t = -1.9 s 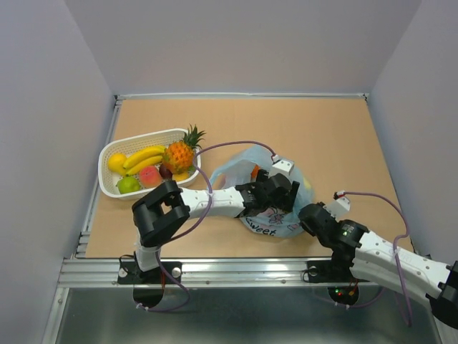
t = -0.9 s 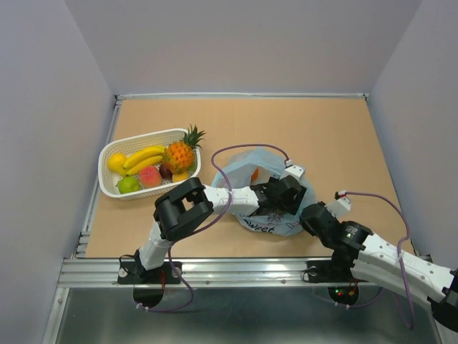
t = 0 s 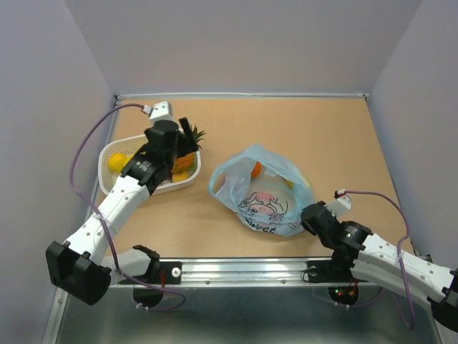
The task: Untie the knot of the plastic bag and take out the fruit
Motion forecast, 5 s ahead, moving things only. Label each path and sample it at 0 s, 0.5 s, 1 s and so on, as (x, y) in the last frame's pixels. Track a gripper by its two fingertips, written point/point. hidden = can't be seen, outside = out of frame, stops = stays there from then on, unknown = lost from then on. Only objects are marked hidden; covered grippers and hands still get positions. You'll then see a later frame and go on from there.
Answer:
long yellow mango: (297, 181) (294, 180) (292, 177) (291, 175) (292, 175) (292, 174) (287, 180) (282, 186) stops
robot's left gripper: (173, 144)/(195, 139) (137, 154)/(156, 144) (128, 154)/(150, 142) (124, 149)/(147, 137) (125, 148)/(148, 137) (126, 148)/(150, 137) (153, 146)/(177, 141) (197, 162)/(219, 165) (224, 181)/(247, 186) (234, 187)/(257, 193) (241, 186)/(264, 193)
robot's right gripper: (303, 216)/(303, 217) (303, 213)/(305, 214) (292, 203)/(311, 210) (290, 178)/(315, 183) (296, 166)/(320, 171) (303, 169)/(303, 169) (289, 164)/(289, 164) (286, 169)/(286, 169) (288, 180)/(311, 183) (296, 183)/(296, 183) (292, 183)/(292, 183)

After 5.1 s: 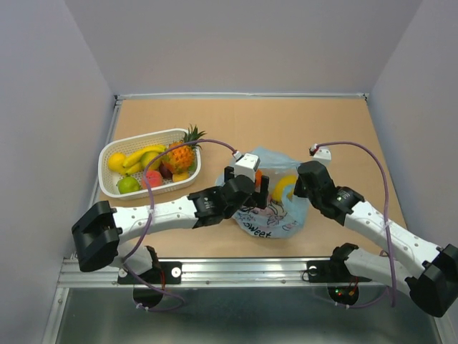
long yellow mango: (285, 188) (288, 187) hidden hidden (276, 186) (236, 178) (188, 146) hidden (133, 168) stops
orange: (254, 178) hidden hidden (266, 181) hidden (261, 176) stops
robot's left gripper: (244, 185)/(267, 192) (263, 180)/(284, 189) (274, 186)/(293, 198) (279, 193)/(288, 198) (266, 187)/(277, 194) (240, 198)/(251, 205) (158, 161)/(170, 156) (129, 175)/(142, 166) (123, 176)/(144, 163) (159, 162)/(183, 158) (224, 162)/(247, 171)
robot's right gripper: (297, 182)/(297, 182) (306, 186)/(306, 186) (305, 192)/(305, 192) (305, 193)/(305, 193) (309, 191)/(309, 191) (312, 184)/(312, 184) (311, 181)/(311, 181) (309, 182)/(309, 182) (300, 182)/(315, 184) (291, 172)/(315, 174) (293, 173)/(317, 174)

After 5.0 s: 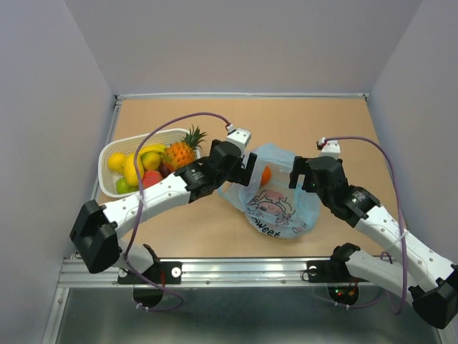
light blue plastic bag: (271, 191) (274, 191) (277, 189) (276, 187) (271, 187) (270, 186) (269, 186) (270, 182) (270, 179) stops
orange: (262, 175) (262, 173) (270, 176) (285, 186) (293, 191) (293, 191) (293, 190) (292, 190) (292, 191) stops
red apple: hidden hidden hidden (265, 192) (265, 188) (263, 178) (260, 174) hidden hidden (288, 166) (288, 163)
robot's left gripper: (226, 162)/(249, 172) (239, 167)/(251, 173) (260, 158)/(260, 158) (242, 173)/(242, 173) (223, 171)/(246, 178) (247, 178)/(270, 185) (254, 181)/(277, 191) (254, 165)/(276, 175) (261, 161)/(282, 170) (274, 161)/(292, 172) (280, 167)/(281, 167)
robot's right gripper: (292, 173)/(316, 174) (291, 177)/(314, 178) (291, 188)/(314, 192) (297, 190)/(311, 193) (305, 193)/(305, 193) (304, 193)/(304, 193) (303, 193)/(303, 193) (302, 193)/(302, 193) (297, 195)/(297, 195) (292, 197)/(292, 197) (292, 198)/(292, 198)

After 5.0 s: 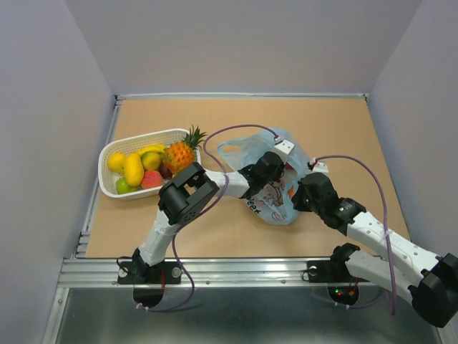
light blue plastic bag: (269, 176) (270, 174) (274, 180) (277, 184) (277, 184) (277, 183) (276, 183) (275, 183) (275, 181) (274, 178) (274, 177)
orange: (296, 192) (296, 191) (292, 192) (290, 192) (288, 191) (288, 191) (253, 169) (189, 140) hidden (160, 144) (167, 140)
robot's left gripper: (280, 167)/(281, 167) (268, 165)/(281, 171) (277, 183)/(296, 195) (281, 182)/(300, 193) (281, 186)/(300, 198) (276, 187)/(294, 198) (258, 174)/(278, 183) (160, 148)/(182, 141) (145, 136)/(165, 129) (149, 145)/(169, 140) (145, 140)/(168, 134)
robot's right gripper: (292, 198)/(292, 198) (297, 194)/(297, 194) (304, 202)/(304, 202) (303, 213)/(303, 213) (299, 214)/(299, 214) (298, 213)/(298, 213) (299, 212)/(299, 212) (300, 211)/(300, 211) (301, 208)/(301, 208) (299, 202)/(300, 202) (286, 186)/(308, 189)

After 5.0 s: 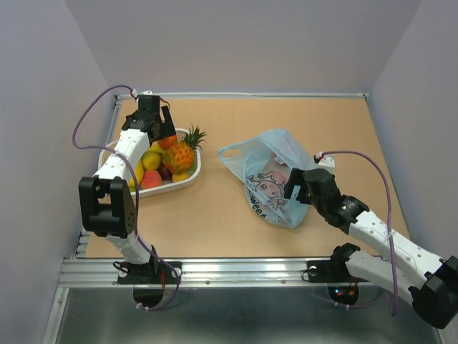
light blue plastic bag: (274, 177) (275, 177) (278, 173) (276, 179) (275, 186) (276, 194) (276, 197) (279, 199) stops
red apple: (283, 156) (283, 156) (285, 156) (278, 176) (269, 204) (270, 208) (274, 217) (276, 222) (269, 212) (212, 156) hidden
robot's left gripper: (145, 140)/(168, 134) (135, 132)/(159, 124) (136, 125)/(161, 118) (190, 135)/(214, 138) (240, 184)/(262, 194) (259, 193)/(283, 204) (262, 202)/(285, 211) (267, 209)/(288, 216) (261, 201)/(280, 207) (219, 143)/(241, 141) (118, 146)/(138, 135)
robot's right gripper: (286, 186)/(308, 189) (283, 153)/(307, 150) (286, 150)/(302, 147) (286, 138)/(286, 138) (279, 162)/(279, 162) (282, 171)/(282, 171) (284, 174)/(284, 174) (288, 177)/(288, 177) (288, 176)/(288, 176) (290, 174)/(290, 174) (291, 173)/(291, 173)

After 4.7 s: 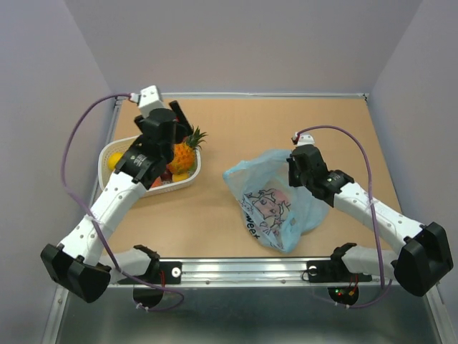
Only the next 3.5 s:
red apple: (170, 125) hidden hidden (112, 169) stops
robot's left gripper: (164, 128)/(186, 120) (101, 157)/(119, 144) (94, 167)/(110, 153) (94, 171)/(113, 155) (95, 157)/(118, 140) (53, 175)/(87, 158) (52, 221)/(79, 201) (36, 229)/(59, 205)
robot's right gripper: (291, 174)/(291, 174) (290, 173)/(290, 173) (288, 175)/(288, 175) (288, 174)/(288, 174) (290, 164)/(314, 164) (325, 150)/(351, 152) (359, 169)/(384, 171) (351, 173)/(377, 175)

